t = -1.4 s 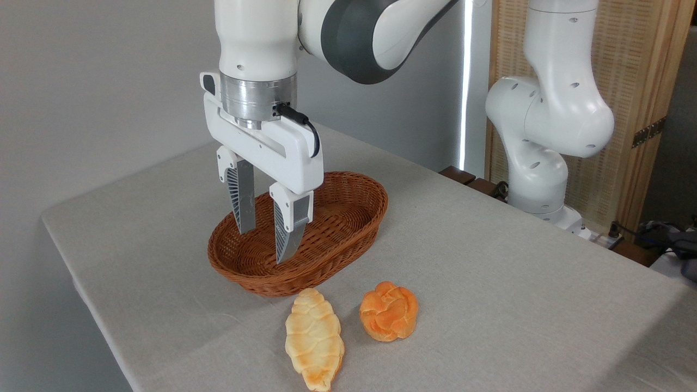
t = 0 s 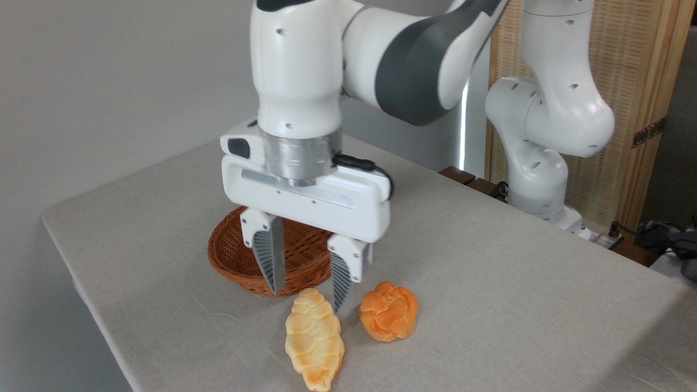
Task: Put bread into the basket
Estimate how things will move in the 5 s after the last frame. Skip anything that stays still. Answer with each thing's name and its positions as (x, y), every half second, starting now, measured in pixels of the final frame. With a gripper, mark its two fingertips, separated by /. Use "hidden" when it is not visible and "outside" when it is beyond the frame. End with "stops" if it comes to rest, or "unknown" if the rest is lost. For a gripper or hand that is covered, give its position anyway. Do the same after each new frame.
long pale bread roll: (315, 339) (315, 339) (312, 338) (312, 338) (316, 335) (308, 331) (300, 327) (293, 316) (291, 272) (288, 229) (283, 196)
robot gripper: (276, 294)/(335, 313) (283, 335)/(347, 344) (277, 354)/(341, 362) (275, 356)/(337, 367) (287, 353)/(344, 365) (280, 346)/(331, 359) (273, 340)/(318, 354) (268, 326)/(307, 341) (266, 280)/(299, 296) (264, 233)/(292, 251) (261, 200)/(286, 220)

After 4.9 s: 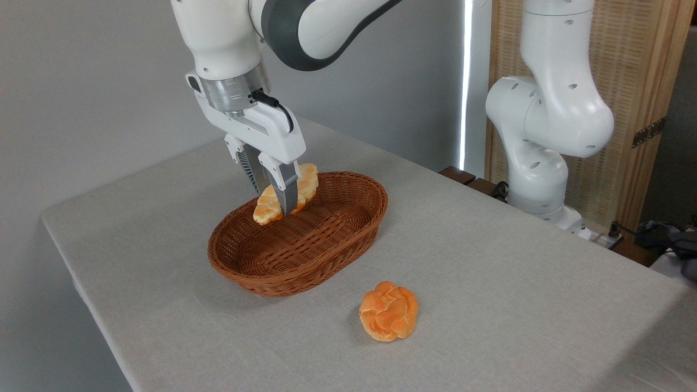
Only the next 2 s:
long pale bread roll: (285, 194) (273, 207) (261, 220) (249, 233) (249, 233)
robot gripper: (262, 196)/(286, 216) (254, 215)/(286, 235) (247, 233)/(286, 255) (239, 252)/(286, 274) (249, 259)/(289, 287)

